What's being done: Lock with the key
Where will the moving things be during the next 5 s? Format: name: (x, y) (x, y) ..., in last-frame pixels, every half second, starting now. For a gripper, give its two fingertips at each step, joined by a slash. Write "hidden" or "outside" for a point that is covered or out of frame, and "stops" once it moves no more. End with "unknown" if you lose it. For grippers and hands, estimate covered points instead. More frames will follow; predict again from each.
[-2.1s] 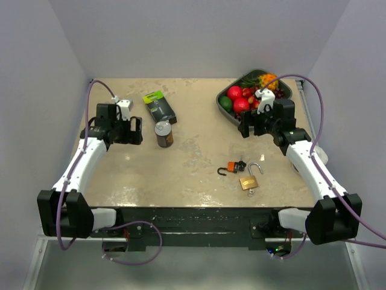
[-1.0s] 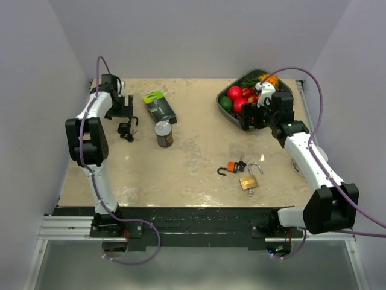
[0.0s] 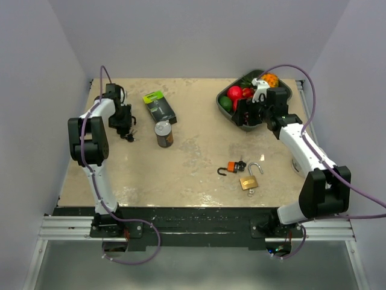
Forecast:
black padlock: (127, 126) (122, 120) (126, 111) (132, 113) (133, 112) (133, 111) (134, 112) (135, 113) (140, 115) (165, 112) (193, 126)
bunch of black-headed keys: (130, 138) (123, 139) (130, 132) hidden hidden (145, 132) (144, 134) (145, 134) (149, 135) (176, 123) (210, 140)
robot's left gripper: (118, 128)/(129, 128) (114, 128)/(126, 124) (120, 118)/(129, 110) (132, 121)/(136, 111) (135, 120)/(137, 109) (135, 120)/(138, 108) (136, 120)/(138, 109) (137, 121)/(139, 109) (137, 125)/(140, 108) (136, 127)/(141, 110) (147, 115)/(160, 129)
robot's right gripper: (233, 118)/(250, 115) (219, 110)/(236, 106) (172, 113)/(187, 106) (135, 126)/(151, 118) (130, 120)/(144, 115) (131, 120)/(143, 115) (129, 121)/(140, 116) (132, 119)/(139, 117) (135, 122)/(141, 119) (158, 114)/(163, 111) (196, 125)/(198, 123)

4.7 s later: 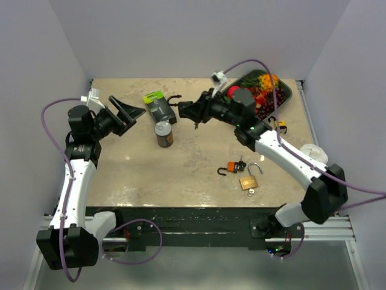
black padlock: (183, 107) (198, 136) (198, 141) (198, 144) (199, 144) (200, 143) (200, 145) (201, 146) (203, 147) (201, 146) (200, 146)
bunch of black-headed keys: (197, 122) (218, 150) (218, 154) (219, 156) (220, 155) (220, 155) (218, 148) hidden hidden hidden hidden
robot's left gripper: (135, 120)/(144, 110) (164, 121)/(172, 144) (181, 128)/(185, 144) (186, 133)/(188, 142) (190, 139)/(190, 141) (194, 141)/(194, 142) (190, 146)/(190, 148) (193, 150)/(193, 151) (194, 148)/(194, 150) (188, 139)/(189, 150) (182, 141)/(183, 151)
robot's right gripper: (180, 111)/(183, 108) (199, 140)/(200, 138) (201, 146)/(200, 144) (201, 146)/(200, 144) (201, 146)/(200, 145) (201, 145)/(201, 138) (206, 160)/(206, 141) (207, 159)/(206, 142) (204, 156)/(203, 149) stops

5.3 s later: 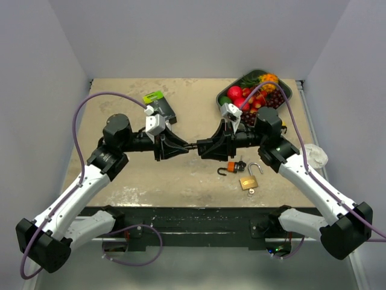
black padlock: (200, 146) (200, 146) (200, 146) (200, 147) (201, 147) (201, 146) (201, 147) (198, 149) (192, 144) (192, 153) (188, 147)
bunch of black-headed keys: hidden hidden hidden hidden hidden (217, 154) (217, 155) hidden (208, 144) (209, 156) (203, 152)
robot's left gripper: (188, 144)/(189, 150) (189, 146)/(190, 153) (190, 151)/(190, 153) (193, 152)/(193, 154) (195, 152)/(196, 153) (197, 153)/(197, 154) (202, 153)/(202, 154) (195, 154)/(195, 155) (188, 151)/(188, 153) (187, 157)/(187, 159) (187, 159)/(187, 160)
robot's right gripper: (201, 155)/(201, 149) (201, 155)/(201, 148) (201, 154)/(201, 148) (200, 155)/(199, 148) (197, 154)/(196, 147) (195, 155)/(195, 148) (195, 156)/(194, 149) (195, 159)/(194, 152) (202, 171)/(200, 154) (204, 167)/(201, 148) (194, 161)/(194, 156)

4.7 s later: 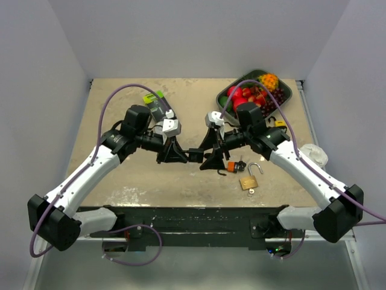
black padlock: (193, 155) (185, 142) (178, 129) (162, 128) (148, 132) (138, 134) (137, 135) (136, 137) (136, 137) (137, 137) (123, 138)
bunch of black-headed keys: (209, 157) (200, 149) (192, 142) (176, 143) (163, 148) (154, 151) (153, 152) (152, 152) (153, 152) (157, 154) (161, 156)
robot's left gripper: (188, 158)/(188, 160) (185, 152)/(185, 158) (145, 126)/(152, 123) (142, 135)/(146, 121) (140, 139)/(144, 124) (140, 138)/(143, 126) (140, 138)/(142, 128) (140, 141)/(143, 130) (140, 141)/(143, 130) (140, 141)/(143, 131) (122, 129)/(129, 120)
robot's right gripper: (200, 168)/(197, 151) (193, 159)/(193, 153) (182, 134)/(185, 130) (155, 133)/(159, 129) (144, 140)/(148, 136) (139, 139)/(144, 135) (136, 140)/(140, 136) (148, 138)/(154, 128) (147, 149)/(150, 143) (151, 146)/(151, 146) (161, 151)/(162, 151)

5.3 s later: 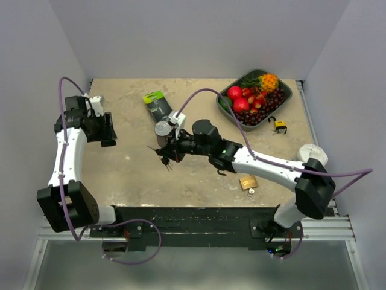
black padlock: (109, 138) (88, 160) (89, 165) (92, 164) (96, 160) (99, 157) (100, 156) stops
bunch of black-headed keys: (163, 158) (138, 160) (119, 169) (114, 163) (119, 163) (121, 167) (119, 168) (117, 160) (118, 163) (119, 166) (119, 167)
robot's left gripper: (103, 138)/(115, 137) (83, 162)/(94, 164) (85, 166)/(96, 168) (88, 166)/(99, 166) (92, 161)/(103, 162) (96, 159)/(107, 159) (97, 159)/(108, 159) (97, 158)/(108, 159) (97, 158)/(109, 158) (86, 141)/(105, 142) (75, 117)/(98, 119)
robot's right gripper: (158, 152)/(158, 152) (132, 156)/(133, 155) (115, 165)/(116, 165) (110, 156)/(110, 156) (111, 150)/(112, 150) (117, 163)/(117, 163) (119, 160)/(120, 160) (118, 156)/(119, 156) (116, 156)/(124, 157) (112, 152)/(124, 151) (128, 145)/(138, 133)

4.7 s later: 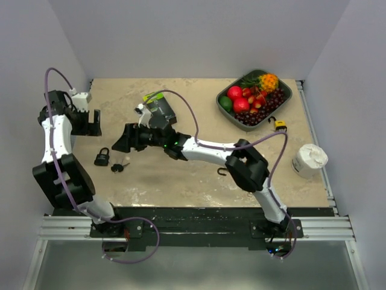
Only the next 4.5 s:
orange padlock with keys: (232, 167) (232, 167) (232, 167) (232, 167) (232, 167) (230, 167) (222, 159) (209, 155) (204, 156) (202, 157)
robot's left gripper: (80, 132)/(101, 134) (81, 108)/(103, 113) (110, 112)/(128, 119) (110, 114)/(128, 121) (112, 116)/(130, 123) (112, 117)/(130, 124) (116, 116)/(132, 125) (158, 138)/(161, 161) (190, 154)/(191, 166) (193, 157)/(194, 160)
robot's right gripper: (113, 148)/(124, 144) (162, 132)/(174, 118) (234, 148)/(250, 134) (243, 166)/(253, 152) (233, 174)/(238, 157) (233, 173)/(236, 160) (227, 165)/(229, 157) (213, 161)/(213, 153) (207, 160)/(208, 152) (204, 163)/(206, 155)

